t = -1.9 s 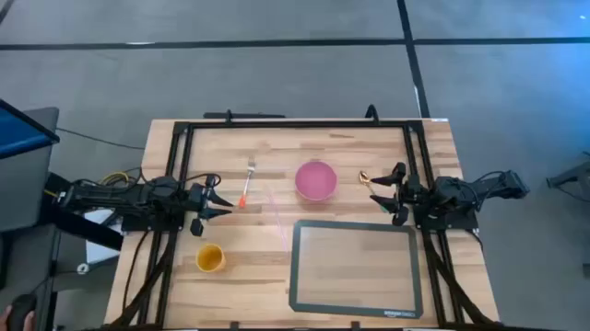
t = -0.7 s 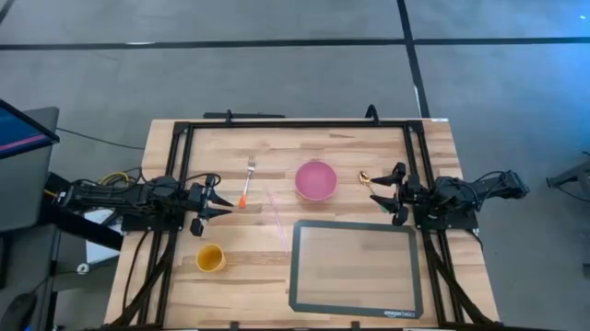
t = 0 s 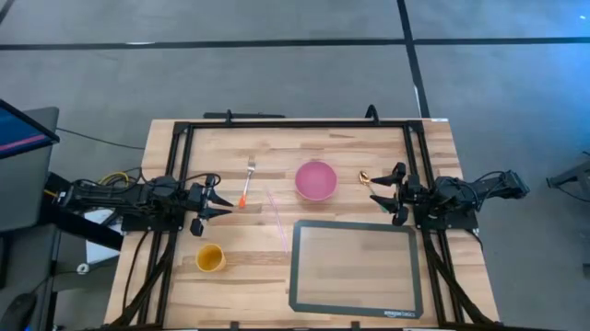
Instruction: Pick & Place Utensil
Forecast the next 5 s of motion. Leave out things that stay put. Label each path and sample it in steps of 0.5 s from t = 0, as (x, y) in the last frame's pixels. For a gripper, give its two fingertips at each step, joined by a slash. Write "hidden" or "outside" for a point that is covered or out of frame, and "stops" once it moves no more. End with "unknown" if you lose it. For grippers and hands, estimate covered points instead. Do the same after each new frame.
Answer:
robot's left gripper: (233, 207)/(232, 212) (233, 207)/(232, 212) (233, 206)/(232, 212) (233, 206)/(232, 211) (233, 194)/(233, 199) (238, 190)/(238, 195) (254, 192)/(253, 197) (256, 187)/(256, 193) stops
robot's right gripper: (370, 196)/(371, 181) (370, 196)/(371, 181) (370, 196)/(371, 181) (370, 196)/(371, 180) (376, 176)/(378, 164) (382, 157)/(387, 147) (378, 167)/(380, 154) (341, 195)/(343, 178) (316, 201)/(318, 185) (308, 206)/(310, 191) (310, 205)/(312, 191)

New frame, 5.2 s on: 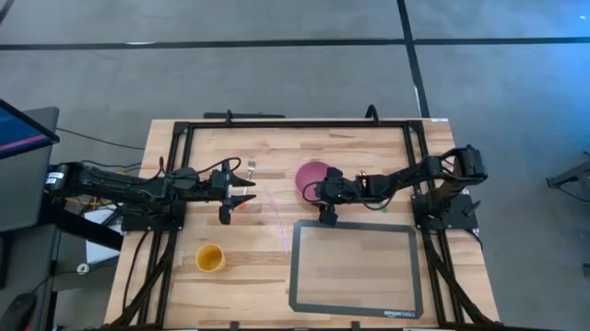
pink bowl: (315, 181) (322, 179) (320, 180) (313, 186) (310, 198) (319, 221) (334, 248) (345, 261) (356, 271) (356, 277) (355, 276)
robot's right gripper: (311, 203)/(313, 190) (312, 198)/(312, 195) (311, 198)/(311, 196) (305, 207)/(305, 207) (305, 222)/(305, 221) (315, 244)/(315, 244) (331, 273)/(331, 273) (351, 293)/(351, 293) (355, 297)/(355, 297) (350, 298)/(350, 298) (350, 303)/(350, 297)

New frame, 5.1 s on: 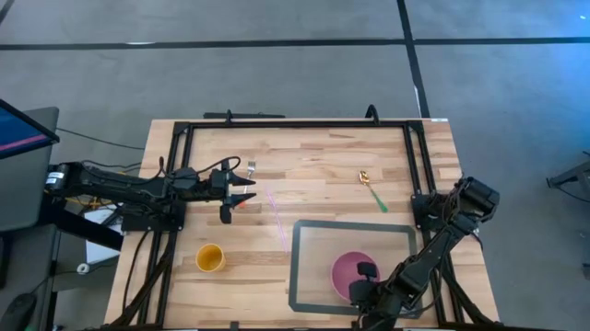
robot's right gripper: (350, 303)/(350, 297) (349, 304)/(349, 294) (348, 305)/(348, 293) (347, 306)/(348, 296) (348, 298)/(349, 289) (352, 297)/(353, 288) (361, 280)/(362, 270) (373, 253)/(373, 242) (370, 228)/(371, 219) (361, 221)/(362, 213) (356, 210)/(358, 202)

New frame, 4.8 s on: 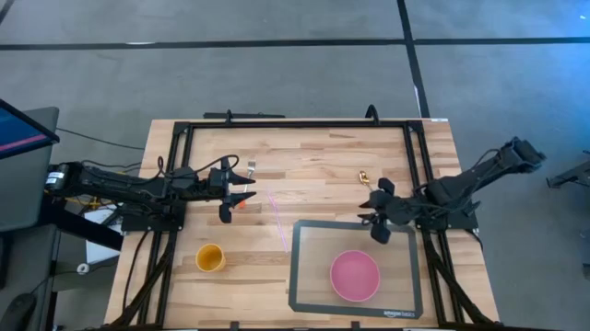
fork with orange handle: (247, 182) (247, 182) (247, 182) (247, 182) (247, 182) (248, 182) (253, 182) (257, 178) (271, 185) (292, 212) (311, 237)
robot's left gripper: (256, 182)/(257, 193) (258, 178)/(260, 187) (254, 168)/(259, 176) (250, 174)/(256, 180) (245, 177)/(252, 182) (247, 181)/(250, 184) (251, 182)/(251, 182) (254, 179)/(254, 179) (274, 185)/(274, 185) (295, 210)/(295, 211) (316, 240)/(316, 241)
robot's right gripper: (358, 215)/(359, 207) (355, 201)/(358, 194) stops

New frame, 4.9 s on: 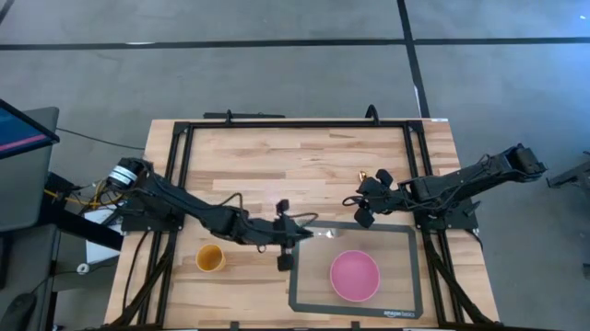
fork with orange handle: (309, 234) (322, 251) (335, 269) (337, 263) (337, 268) stops
robot's left gripper: (313, 235)/(313, 235) (325, 263)/(325, 263) (335, 275)/(335, 276) (336, 264)/(336, 264) (336, 269)/(336, 270) (337, 265)/(337, 266) (336, 270)/(336, 271) (335, 271)/(335, 272) (336, 268)/(336, 269) (337, 268)/(337, 269) (342, 267)/(342, 269)
robot's right gripper: (352, 198)/(355, 191) (351, 198)/(355, 191) (349, 198)/(353, 191) (349, 206)/(351, 199) (361, 256)/(359, 247) (364, 273)/(364, 264) (364, 280)/(364, 271) (360, 273)/(361, 264) (354, 271)/(354, 270) stops

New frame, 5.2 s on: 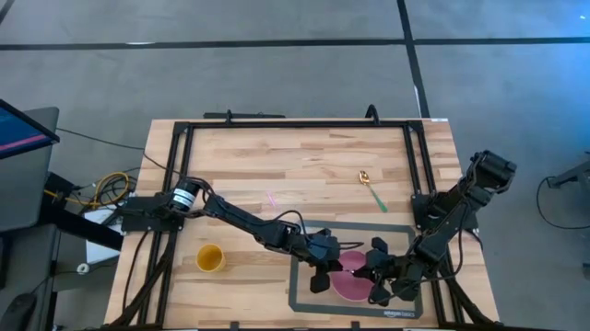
robot's left gripper: (343, 268)/(343, 269) (343, 268)/(343, 269) (342, 268)/(342, 269) (341, 267)/(341, 269) (340, 271)/(339, 273) (344, 270)/(344, 273) (348, 265)/(347, 271) (347, 261)/(346, 267) (324, 237)/(323, 243) (285, 208)/(284, 213) (270, 196)/(270, 201)
robot's right gripper: (353, 272)/(353, 272) (353, 273)/(353, 273) (355, 274)/(355, 274) (356, 276)/(356, 276) (356, 273)/(356, 273) (355, 274)/(355, 274) (354, 282)/(354, 282) (355, 276)/(355, 276) (349, 238)/(349, 238) (355, 210)/(358, 204) (365, 199)/(373, 189)

